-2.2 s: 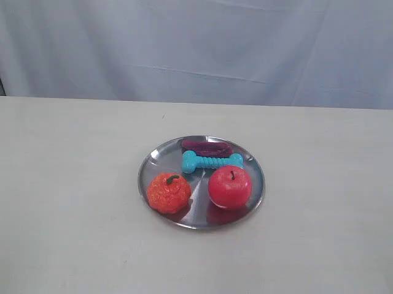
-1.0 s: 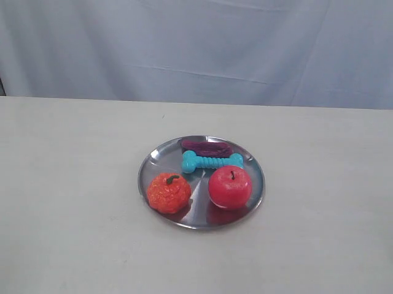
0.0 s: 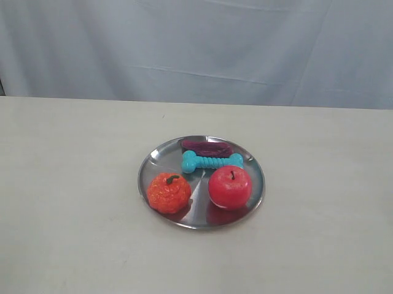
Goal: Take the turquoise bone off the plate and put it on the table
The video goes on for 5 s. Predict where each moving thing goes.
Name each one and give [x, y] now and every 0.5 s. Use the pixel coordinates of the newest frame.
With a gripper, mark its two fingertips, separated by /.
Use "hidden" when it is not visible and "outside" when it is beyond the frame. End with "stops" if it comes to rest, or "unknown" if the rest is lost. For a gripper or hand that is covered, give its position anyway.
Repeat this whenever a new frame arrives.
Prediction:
turquoise toy bone: [212, 162] [212, 162] [212, 162] [212, 162] [212, 162] [212, 162] [212, 162] [212, 162] [212, 160] [216, 136] [230, 106]
robot's right gripper: outside [335, 112]/[335, 112] [252, 136]/[252, 135] [216, 136]/[235, 124] [212, 154]/[227, 140] [209, 163]/[222, 149] [202, 169]/[214, 154] [203, 167]/[211, 157] [203, 167]/[211, 157] [200, 137]/[210, 128] [216, 99]/[231, 92]

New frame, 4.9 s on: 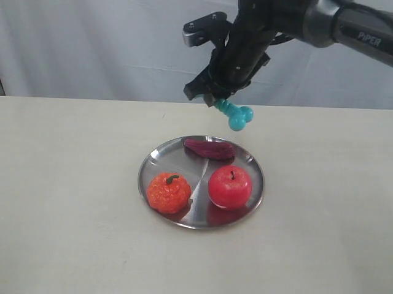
turquoise toy bone: [223, 107] [257, 104] [276, 139] [287, 171] [286, 175] stops
robot's right gripper: [207, 103]/[221, 97] [244, 100]/[260, 94] [263, 134]/[280, 131] [275, 164]/[291, 163] [275, 171]/[291, 169] [274, 170]/[290, 169] [274, 170]/[290, 169] [272, 171]/[292, 168] [273, 166]/[293, 164] [273, 166]/[294, 164] [275, 148]/[296, 145]

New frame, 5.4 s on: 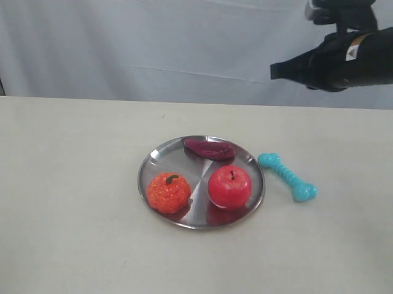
robot's right gripper: [300, 75]/[300, 75] [311, 74]/[311, 74] [357, 93]/[357, 93] outside outside outside outside outside outside stops

